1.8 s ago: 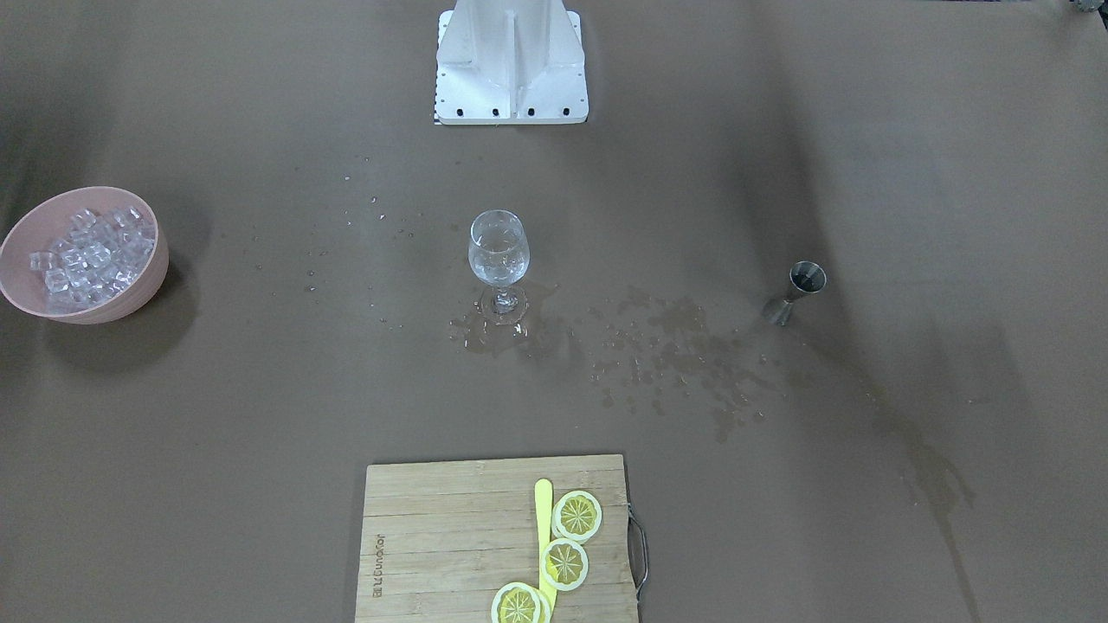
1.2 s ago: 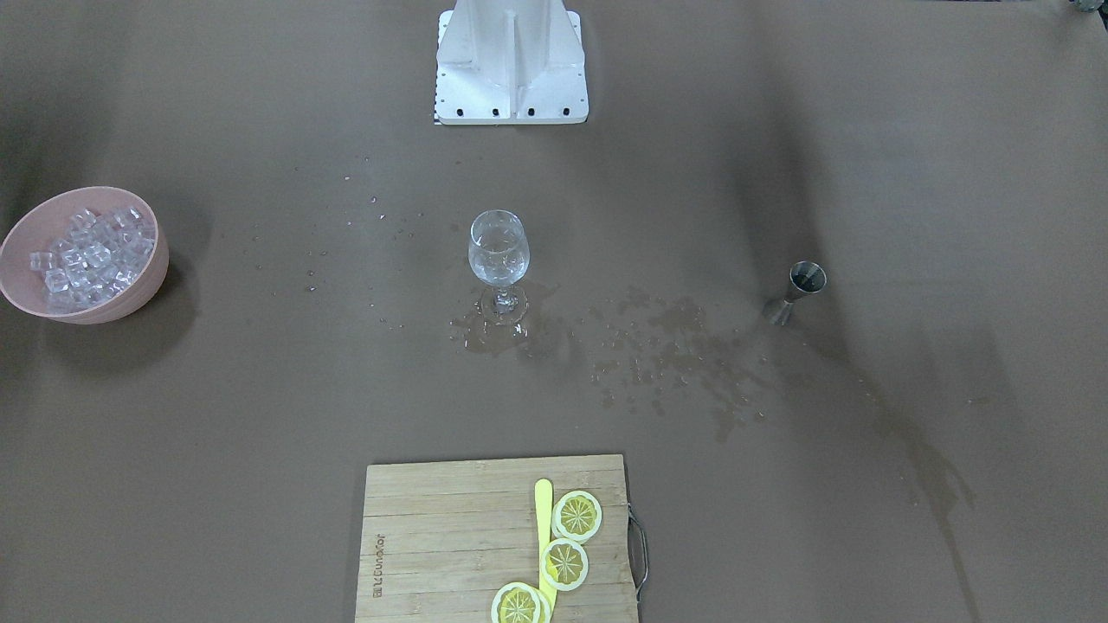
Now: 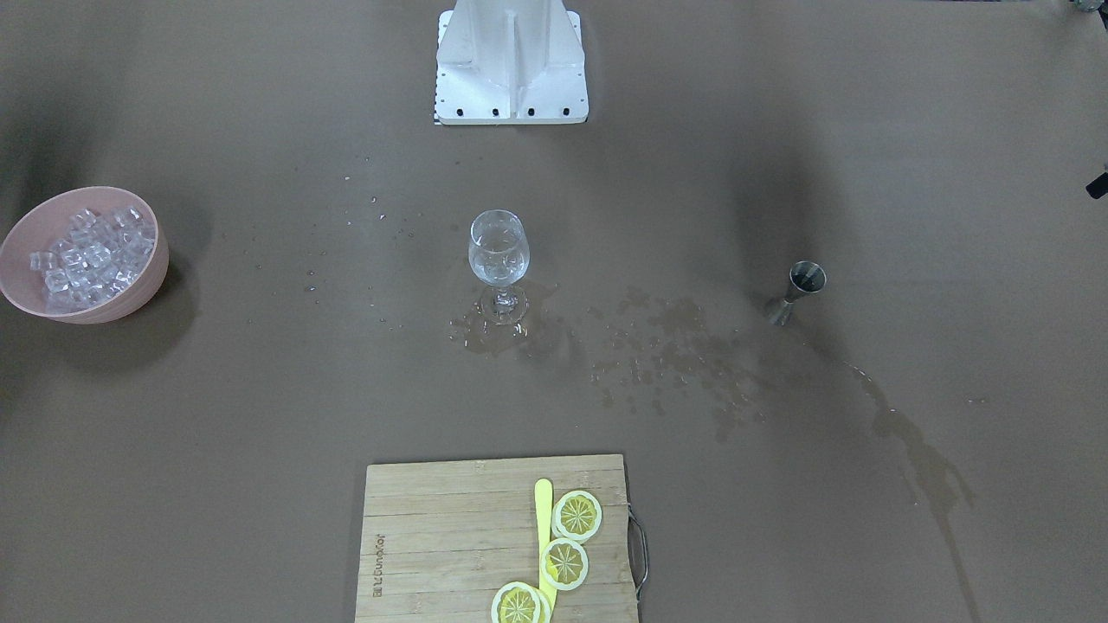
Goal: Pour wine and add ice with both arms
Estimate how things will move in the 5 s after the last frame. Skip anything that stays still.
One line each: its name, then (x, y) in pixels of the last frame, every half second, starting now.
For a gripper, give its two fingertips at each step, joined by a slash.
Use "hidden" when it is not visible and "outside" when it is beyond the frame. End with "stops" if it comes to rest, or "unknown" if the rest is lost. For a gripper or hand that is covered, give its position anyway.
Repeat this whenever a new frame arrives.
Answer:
robot's left gripper: outside/(1089, 197) (1065, 305)/(995, 274) (970, 312)/(912, 274) (934, 309)/(879, 268) (924, 313)/(869, 273) (869, 295)/(824, 254) (846, 296)/(802, 253) (809, 299)/(765, 259) (815, 316)/(766, 280) (804, 318)/(756, 282) (818, 324)/(767, 292)

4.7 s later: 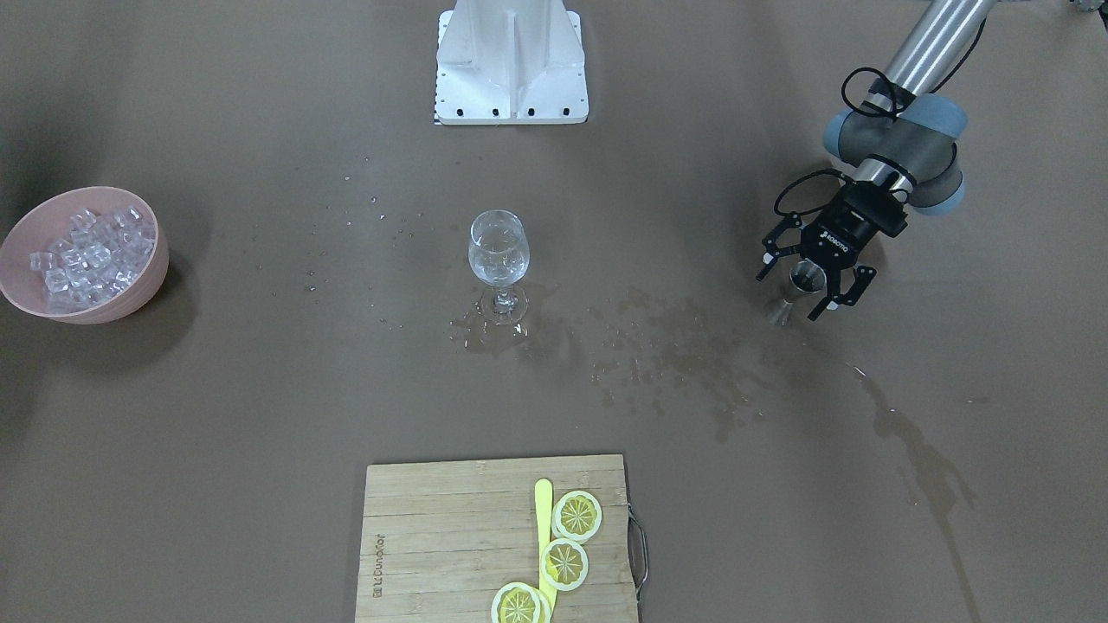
steel jigger: (795, 294) (795, 294) (795, 294) (781, 297) (755, 301) (729, 306) (698, 301) (663, 287) (627, 274) (603, 261) (580, 249)
robot's left gripper: (811, 321)/(761, 286) (817, 326)/(765, 294) (808, 326)/(766, 300) (794, 323)/(770, 308) (779, 317)/(767, 310) (752, 324)/(740, 316) (672, 334)/(659, 325) (635, 329)/(622, 320) (619, 310)/(606, 302) (607, 295)/(594, 289) (576, 281)/(563, 276)

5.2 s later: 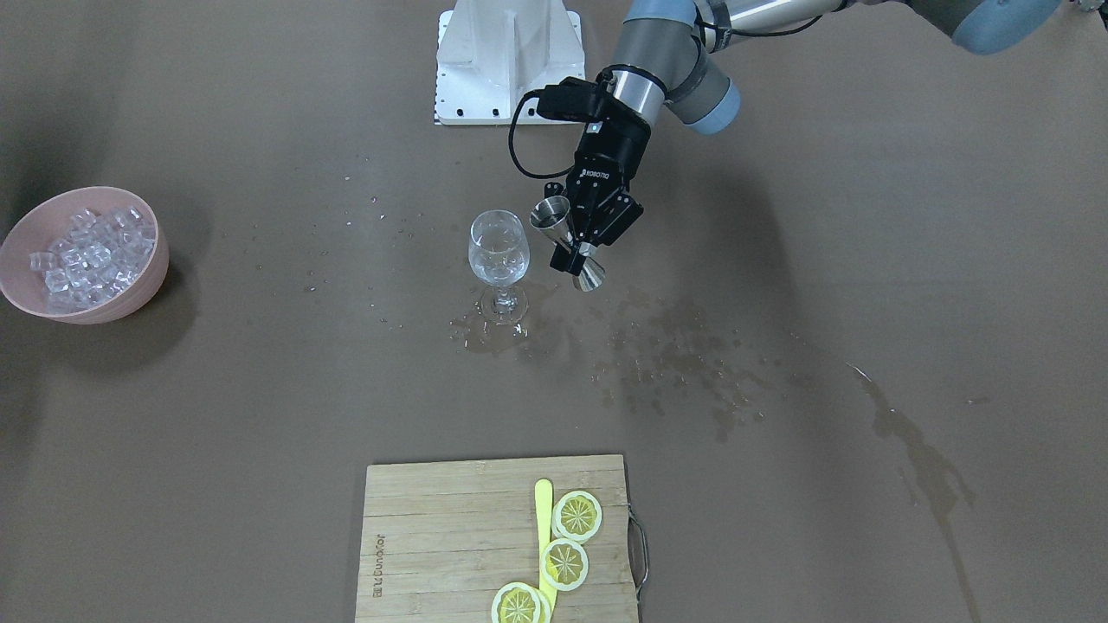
steel jigger: (568, 242) (562, 240) (556, 237) (556, 239) (556, 241) (553, 238) (549, 229) (544, 221) (630, 249) (734, 284) (839, 319)
robot's left gripper: (569, 276)/(557, 272) (563, 267)/(553, 265) (557, 264)/(549, 264) (555, 265)/(549, 266) (558, 268)/(554, 271) (561, 273)/(560, 277) (550, 264)/(551, 269) (547, 245)/(549, 251) (581, 215)/(574, 222) (742, 312)/(724, 313) (863, 359)/(843, 361)

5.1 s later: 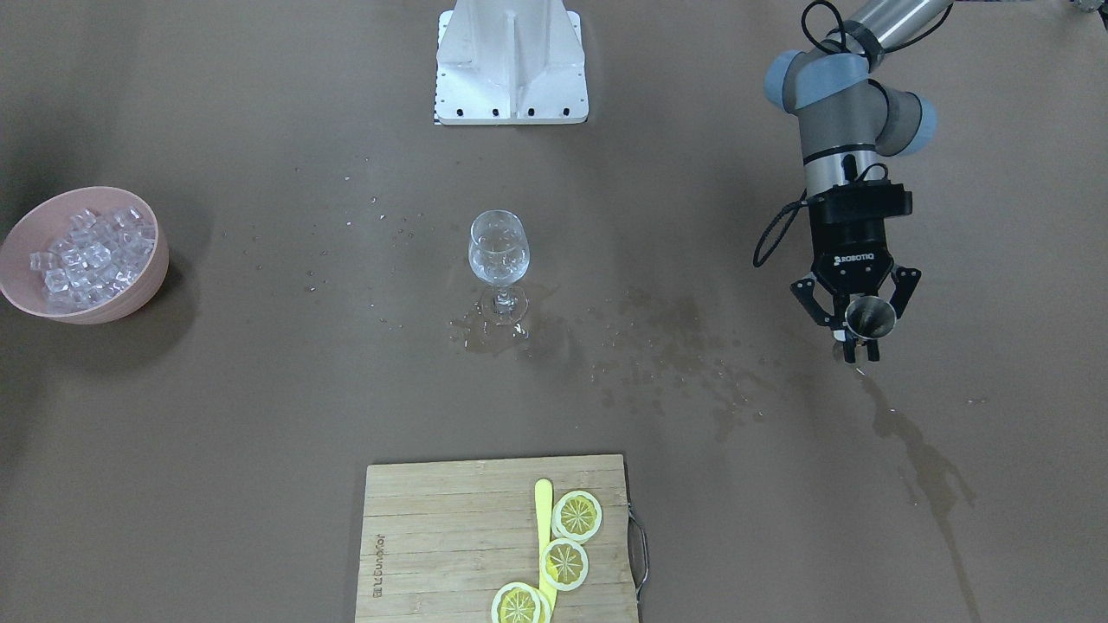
steel jigger: (862, 327) (924, 342) (986, 358) (1015, 367) stops
robot's left gripper: (874, 366)/(855, 367) (939, 395)/(923, 397) (979, 397)/(965, 397) (1025, 385)/(1010, 385) (1023, 385)/(1008, 385) (1022, 384)/(1001, 385) (1036, 375)/(980, 377) (1015, 337)/(957, 333) (1082, 286)/(1031, 275) outside/(1085, 252) outside/(1096, 256)
robot's right gripper: outside outside outside outside outside outside outside outside (2, 338)/outside (74, 273)/(3, 295) (130, 229)/(70, 253)

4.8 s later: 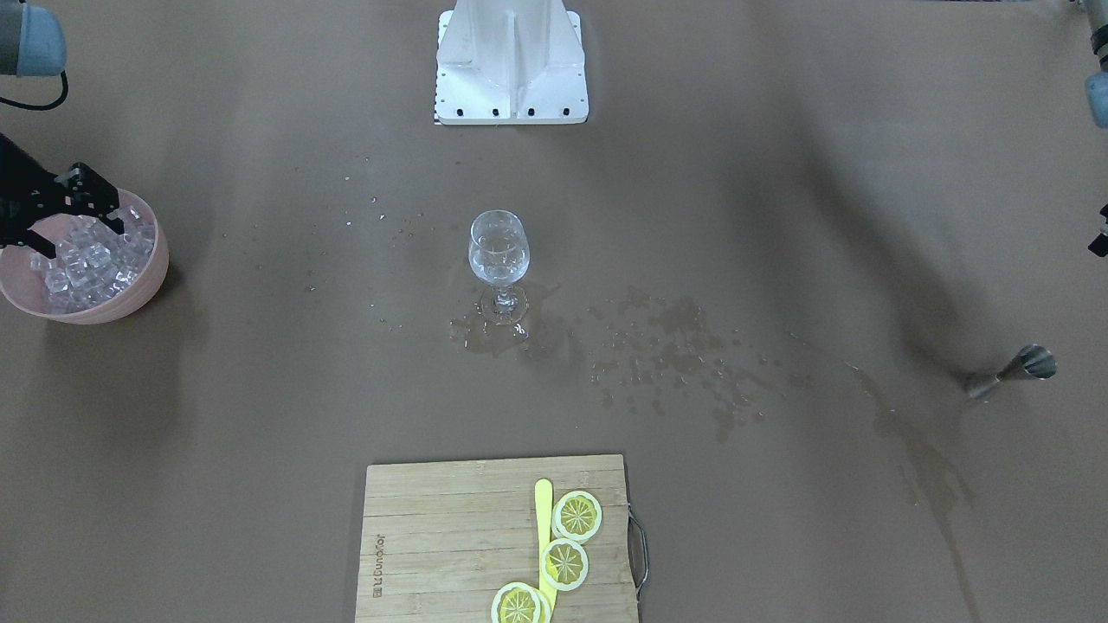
clear ice cube: (97, 254) (97, 254) (97, 254) (97, 254) (111, 252) (221, 236) (331, 219) (398, 233) (463, 249) (499, 258) (499, 258)
robot's right gripper: (121, 233)/(58, 255) (128, 230)/(73, 259) (122, 238)/(73, 265) (114, 248)/(86, 263) (109, 252)/(93, 261) (129, 244)/(111, 253) (319, 219)/(300, 226) (502, 201)/(482, 206) (522, 213)/(500, 220) (460, 227)/(393, 250) (159, 300)/(74, 333)

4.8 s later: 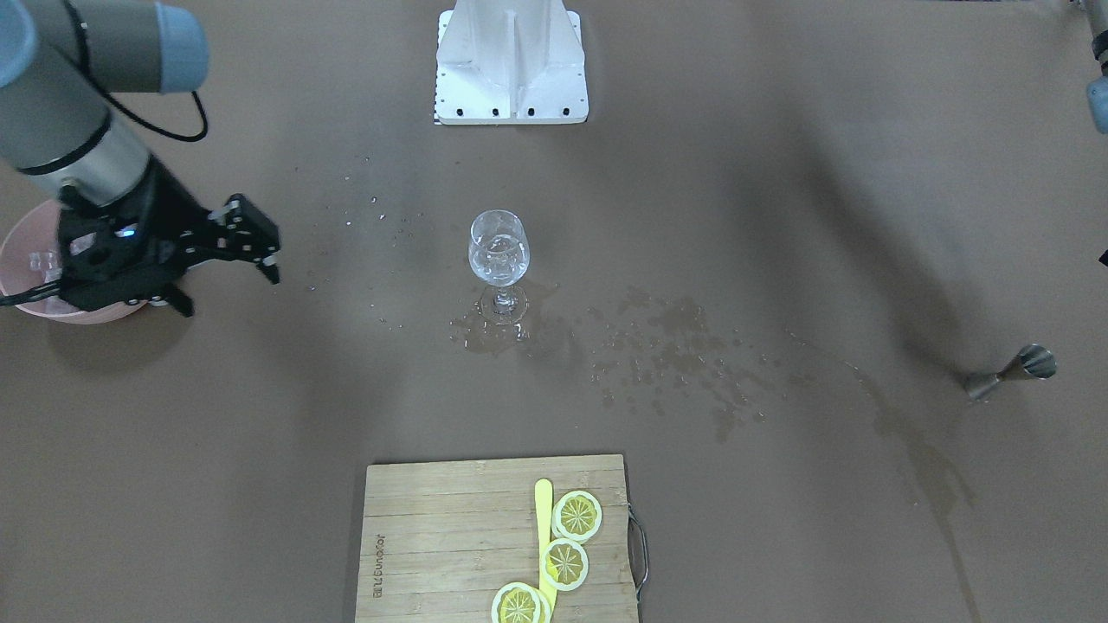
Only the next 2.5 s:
robot's left gripper: outside/(1105, 267) outside outside outside/(1077, 264) outside/(1072, 240) outside/(1069, 203)
robot's right gripper: (275, 277)/(197, 307) outside outside outside stops

